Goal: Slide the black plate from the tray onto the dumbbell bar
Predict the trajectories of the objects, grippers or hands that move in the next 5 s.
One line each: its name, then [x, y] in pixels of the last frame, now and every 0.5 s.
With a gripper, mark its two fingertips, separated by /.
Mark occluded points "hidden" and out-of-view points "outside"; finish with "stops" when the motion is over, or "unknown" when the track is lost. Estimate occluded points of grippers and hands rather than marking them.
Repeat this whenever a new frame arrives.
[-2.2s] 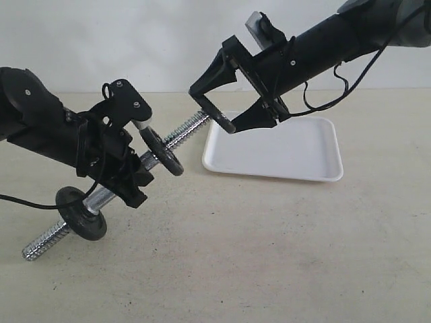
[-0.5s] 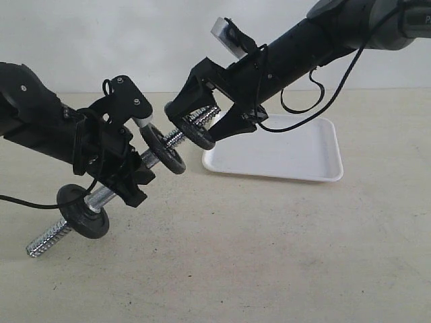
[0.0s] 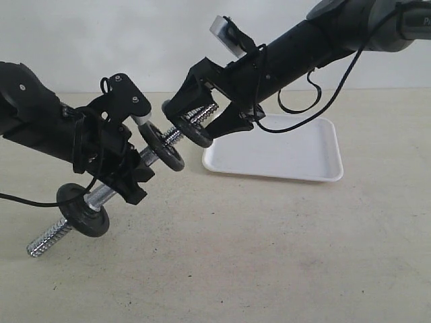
black weight plate: [189, 126] [187, 124] [185, 121] [179, 119] [177, 120] [174, 126] [168, 140] [167, 118] [172, 128] [165, 128] [179, 143]
chrome dumbbell bar with plates: [123, 178] [122, 177] [122, 176] [122, 172] [122, 171] [121, 174] [123, 183] [138, 181] [145, 188] [141, 185] [152, 183]
robot's left gripper: [144, 162]/[152, 173] [144, 161]/[152, 172] [144, 159]/[152, 170] [143, 155]/[151, 167] [143, 155]/[151, 166] [143, 155]/[151, 166] [143, 166]/[151, 177] [152, 150]/[165, 153] [166, 155]/[178, 156] [157, 155]/[169, 155] [170, 167]/[181, 166]
robot's right gripper: [169, 113]/[202, 133] [169, 115]/[201, 131] [164, 108]/[196, 129] [158, 104]/[191, 127] [158, 105]/[189, 125] [153, 94]/[187, 120] [232, 45]/[253, 85] [242, 42]/[262, 83] [222, 17]/[243, 29] outside outside

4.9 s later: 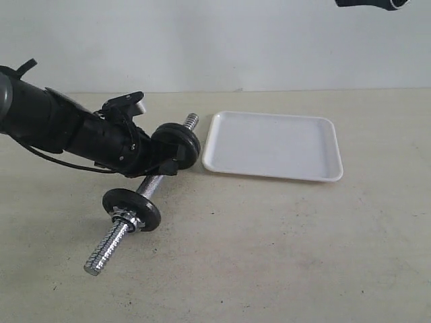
black weight plate: [178, 143] [182, 144] [186, 144] stops
chrome dumbbell bar with plates: [151, 183] [155, 182] [159, 181] stops
robot's left gripper: [168, 167]/[180, 166] [171, 165]/[182, 164] [170, 139]/[193, 135] [161, 116]/[184, 113] [148, 93]/[153, 94] outside outside stops

